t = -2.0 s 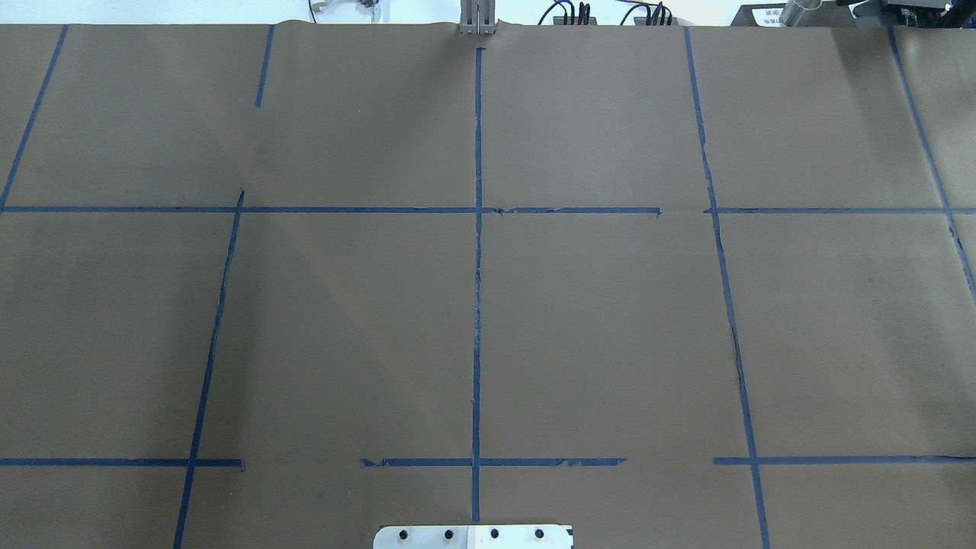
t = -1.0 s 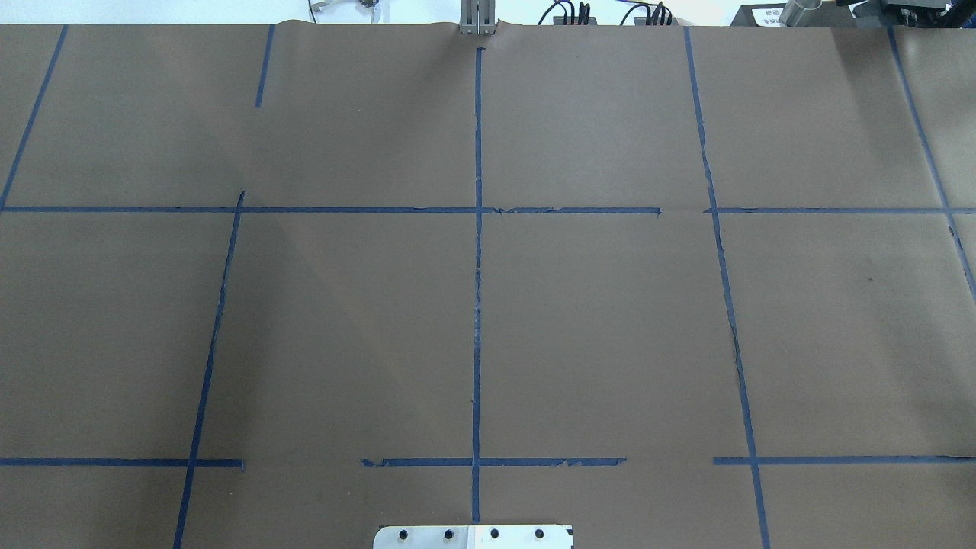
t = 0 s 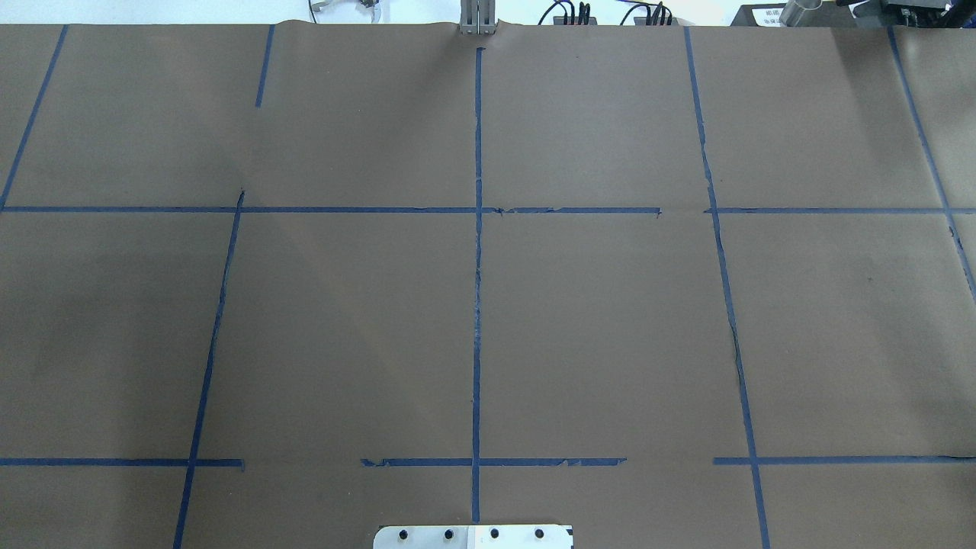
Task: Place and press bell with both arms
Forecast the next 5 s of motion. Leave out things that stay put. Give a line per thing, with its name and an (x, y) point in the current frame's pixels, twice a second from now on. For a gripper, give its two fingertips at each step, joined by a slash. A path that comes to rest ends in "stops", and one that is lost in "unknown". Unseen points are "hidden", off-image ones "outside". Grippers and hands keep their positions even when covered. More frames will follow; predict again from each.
light blue call bell: hidden hidden hidden hidden hidden hidden hidden hidden (142, 233) (310, 233) (450, 226)
robot's left gripper: outside outside outside outside outside outside outside outside (52, 248)/(91, 252) (273, 234)/(312, 233) (427, 230)/(465, 225)

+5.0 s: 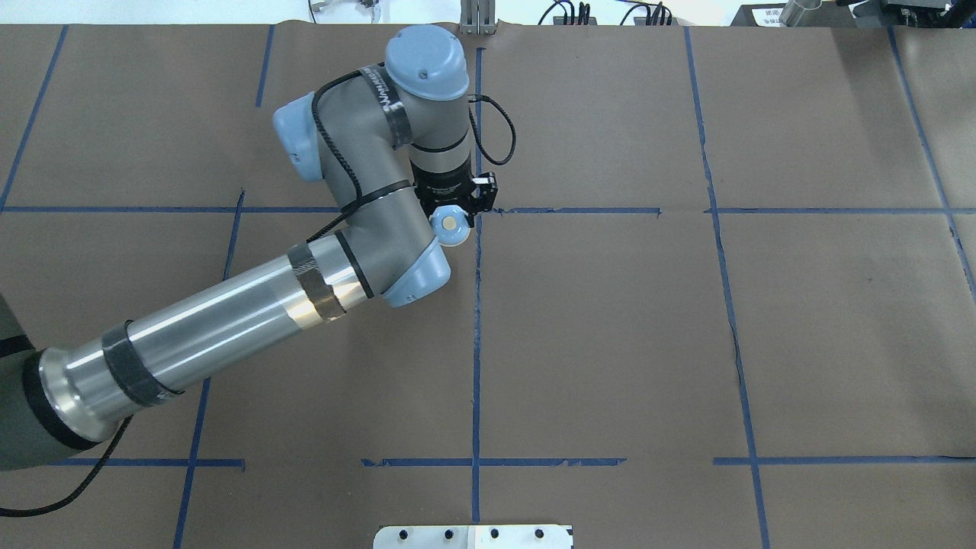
light blue call bell: (450, 226) (473, 241) (461, 224) stops
robot's left gripper: (427, 230)/(465, 225) (452, 238)/(492, 234) (444, 226)/(501, 220) (378, 199)/(437, 197) (185, 169)/(247, 181) outside/(15, 180) outside outside stops
robot's right gripper: outside outside outside outside (926, 219)/outside (764, 205)/(821, 198) (583, 216)/(644, 216) (459, 209)/(514, 212) (443, 208)/(475, 210) (461, 221)/(461, 221) (462, 225)/(462, 225)

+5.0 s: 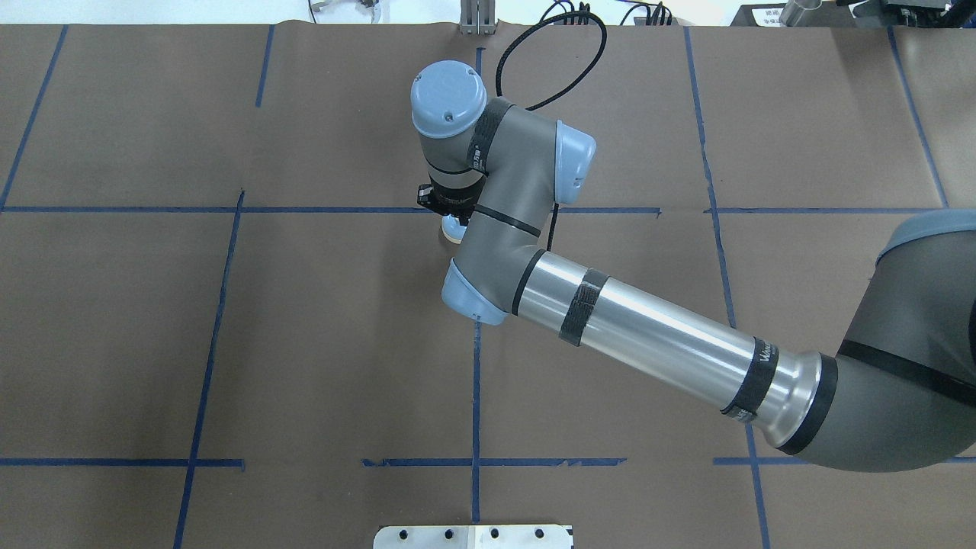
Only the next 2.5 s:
robot's right gripper: (462, 225)/(462, 225) (453, 210)/(454, 210) (466, 167)/(495, 171) (616, 124)/(673, 122) (813, 170)/(867, 153) (956, 236)/outside

